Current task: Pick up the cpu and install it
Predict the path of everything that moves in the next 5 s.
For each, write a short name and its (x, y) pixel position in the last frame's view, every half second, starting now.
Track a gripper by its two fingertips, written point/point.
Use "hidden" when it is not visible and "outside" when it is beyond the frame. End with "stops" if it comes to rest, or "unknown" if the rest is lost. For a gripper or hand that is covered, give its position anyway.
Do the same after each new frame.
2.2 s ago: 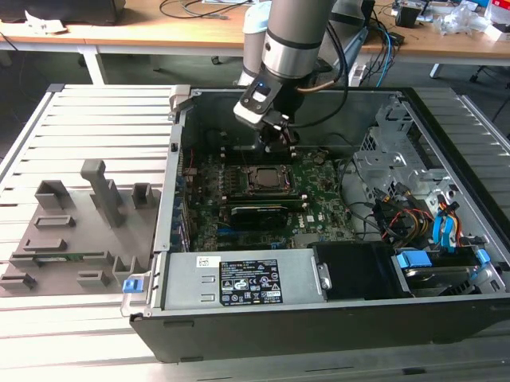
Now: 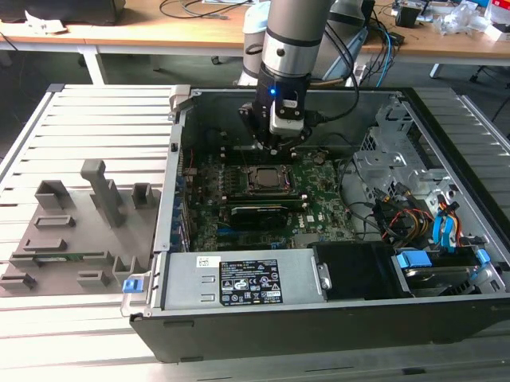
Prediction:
gripper: (265, 170)/(265, 169) (265, 170)/(265, 170) (266, 170)/(266, 170) (266, 167)/(265, 167) (266, 168)/(265, 168) (266, 169)/(266, 169) (266, 169)/(266, 169) (272, 169)/(272, 169) stops

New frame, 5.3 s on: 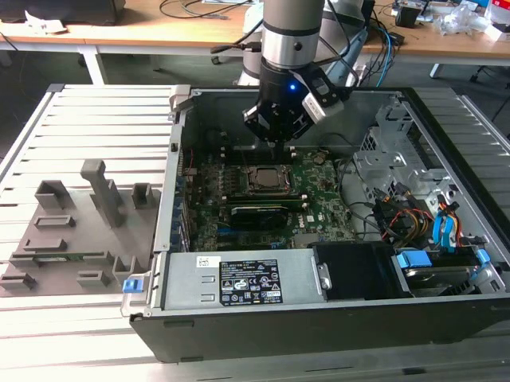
gripper: (276, 165)/(275, 165) (276, 162)/(276, 162) (277, 160)/(276, 160) (277, 159)/(276, 159) (270, 159)/(270, 159) (261, 158)/(261, 158) (252, 154)/(252, 154) (251, 158)/(251, 158) (236, 159)/(236, 159) (231, 157)/(231, 157) (231, 155)/(231, 155)

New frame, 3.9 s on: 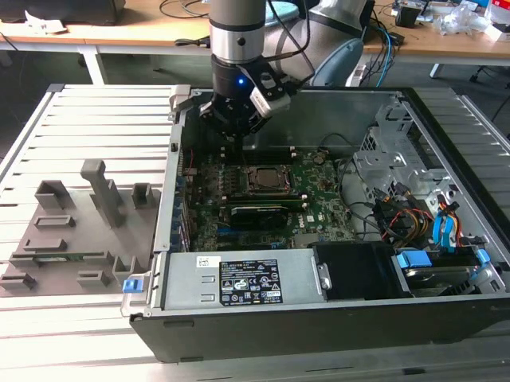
thin metal CPU socket lever: (244, 158) (244, 158) (244, 158) (244, 158) (246, 157) (250, 156) (260, 158) (264, 158) stops
gripper: (238, 159)/(237, 159) (231, 158)/(231, 158) (231, 156)/(231, 156) (234, 154)/(233, 154) (239, 154)/(239, 154) (244, 154)/(244, 154) (250, 154)/(250, 154) (255, 154)/(254, 154) (260, 156)/(260, 156) (260, 156)/(260, 156) (260, 160)/(259, 160)

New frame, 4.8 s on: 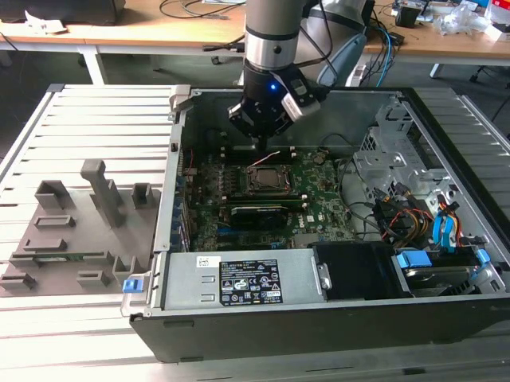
gripper: (260, 159)/(260, 159) (259, 161)/(259, 161) (259, 164)/(259, 164) (259, 166)/(259, 166) (261, 168)/(261, 168) (262, 171)/(262, 171) (266, 172)/(266, 172) (269, 174)/(269, 174) (270, 174)/(270, 174) (274, 173)/(274, 173) (275, 172)/(274, 172)

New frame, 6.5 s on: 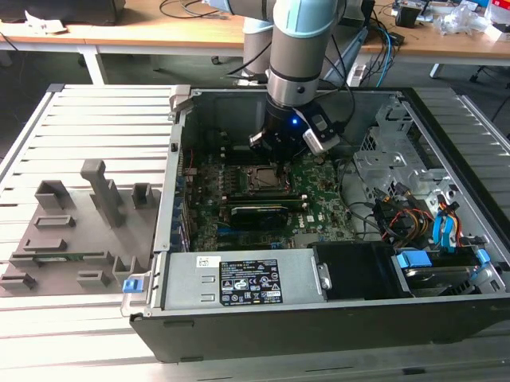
gripper: (277, 181)/(277, 181) (278, 186)/(277, 186) (278, 182)/(278, 182) (279, 180)/(278, 180) (279, 177)/(279, 177) (280, 172)/(280, 172) (280, 171)/(280, 171) (280, 171)/(280, 171) (280, 171)/(280, 171) (281, 177)/(281, 178) (282, 181)/(281, 181)

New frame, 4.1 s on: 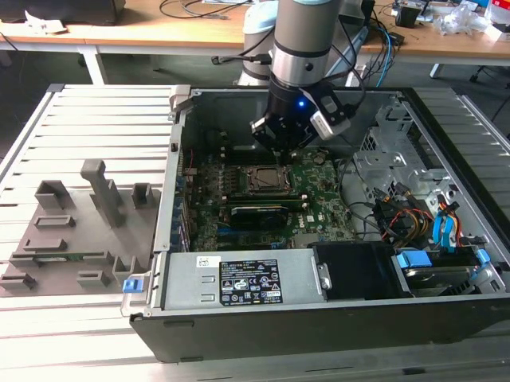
gripper: (280, 172)/(280, 172) (281, 178)/(281, 178) (282, 182)/(282, 182) (282, 188)/(282, 188) (281, 189)/(281, 189) (279, 186)/(279, 186) (277, 190)/(277, 190) (277, 192)/(276, 192) (275, 194)/(275, 194) (267, 194)/(267, 194) (269, 192)/(269, 192)

